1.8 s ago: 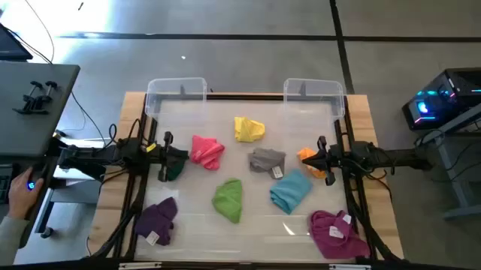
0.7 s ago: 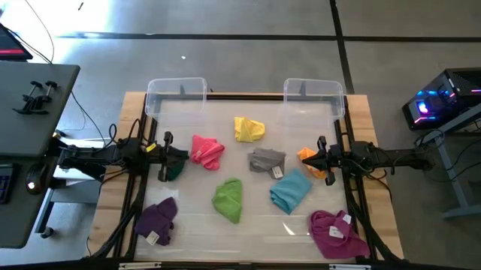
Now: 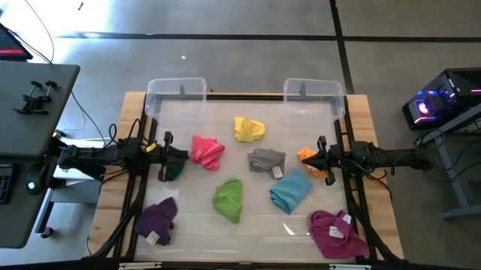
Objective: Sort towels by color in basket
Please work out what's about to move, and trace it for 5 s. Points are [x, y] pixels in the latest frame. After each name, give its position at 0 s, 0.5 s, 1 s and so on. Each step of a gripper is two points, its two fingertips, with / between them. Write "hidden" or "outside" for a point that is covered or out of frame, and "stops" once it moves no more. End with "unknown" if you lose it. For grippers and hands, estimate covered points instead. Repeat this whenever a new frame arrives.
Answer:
pink towel: [207, 152] [207, 152] [207, 152] [207, 152] [207, 152] [208, 152] [200, 127] [188, 99] [180, 94] [178, 101] [180, 105]
robot's left gripper: [189, 158]/[189, 158] [186, 153]/[186, 153] [210, 159]/[210, 159] [212, 155]/[214, 161] [207, 150]/[211, 157] [210, 155]/[210, 155] [213, 136]/[213, 136] [185, 95]/[185, 95] [173, 91]/[174, 91] [172, 92]/[178, 96] [172, 90]/[179, 96]

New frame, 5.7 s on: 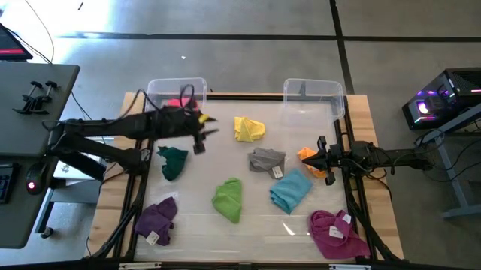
light green towel: [228, 200] [228, 200] [228, 199] [227, 198] [226, 197] [209, 157] [189, 106] [180, 86] [181, 87] stops
robot's left gripper: [218, 122]/[219, 130] [235, 173]/[234, 182] [234, 192]/[232, 203] [231, 196]/[227, 206] [228, 198]/[227, 199] [222, 141]/[222, 142] [184, 87]/[185, 88] [176, 84]/[177, 85] [178, 86]/[179, 86] stops

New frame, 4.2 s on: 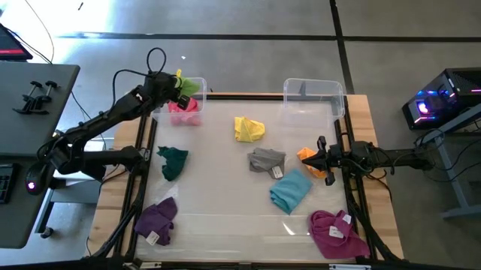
light green towel: [181, 88] [180, 89] [180, 90] [180, 90] [180, 90] [180, 92] [179, 100] [179, 107] stops
robot's left gripper: [177, 86]/[179, 88] [175, 88]/[178, 90] [175, 88]/[178, 90] [174, 87]/[178, 89] [174, 87]/[178, 89] [174, 87]/[178, 89] [172, 87]/[179, 91] [172, 88]/[179, 92] [180, 88]/[187, 93] [194, 95]/[200, 100] [207, 109]/[212, 115]

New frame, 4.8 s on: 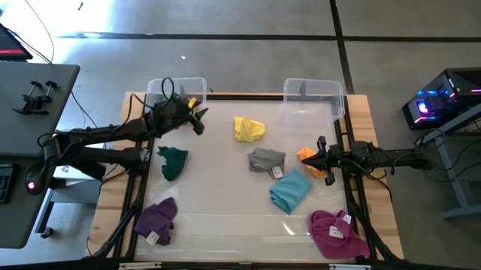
robot's left gripper: [203, 103]/[208, 109] [212, 116]/[216, 123] [216, 129]/[219, 137] [217, 136]/[219, 144] [217, 136]/[219, 144] [217, 136]/[219, 144] [218, 139]/[219, 147] [218, 141]/[219, 150] [218, 142]/[220, 150] [220, 144]/[222, 153] [221, 146]/[223, 154]
robot's right gripper: [302, 161]/[302, 161] [302, 161]/[302, 161] [306, 155]/[306, 155] [306, 153]/[306, 151] [303, 156]/[302, 146] [294, 155]/[296, 144] [293, 158]/[296, 147] [291, 164]/[293, 152] [293, 170]/[296, 158] [292, 179]/[293, 167] [278, 173]/[279, 161]

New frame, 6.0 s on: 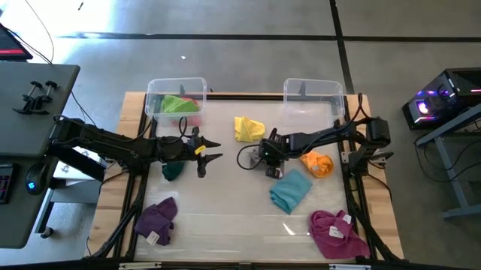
gray towel: [267, 161] [281, 132] [296, 102] [305, 86] [307, 107] stops
robot's left gripper: [221, 146]/[223, 154] [221, 146]/[223, 154] [222, 145]/[223, 153] [221, 145]/[223, 153] [221, 145]/[223, 153] [221, 145]/[223, 153] [220, 141]/[222, 149] [233, 131]/[236, 139] [246, 131]/[248, 141] [244, 130]/[248, 140] [244, 137]/[246, 141]
robot's right gripper: [270, 162]/[270, 160] [287, 142]/[287, 141] [310, 98]/[311, 97] [314, 93]/[317, 91] [314, 96]/[322, 90] [297, 119]/[302, 109] [280, 157]/[282, 146] [275, 163]/[277, 153] stops

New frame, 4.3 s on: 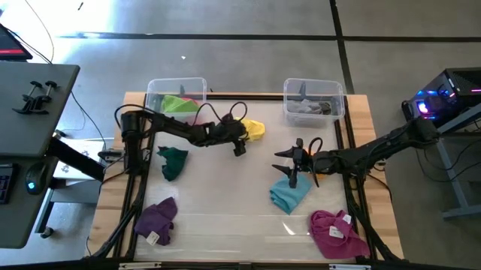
yellow towel: [249, 130] [250, 130] [250, 130] [246, 129] [203, 98] [196, 100] [189, 101] stops
robot's left gripper: [245, 128]/[249, 138] [245, 134]/[247, 141] [245, 140]/[245, 140] [241, 131]/[241, 132] [199, 103]/[199, 103] [180, 97]/[184, 99] [179, 92]/[187, 98] [196, 104]/[204, 111] [219, 122]/[225, 131] [245, 144]/[247, 154] [248, 152]/[250, 163]

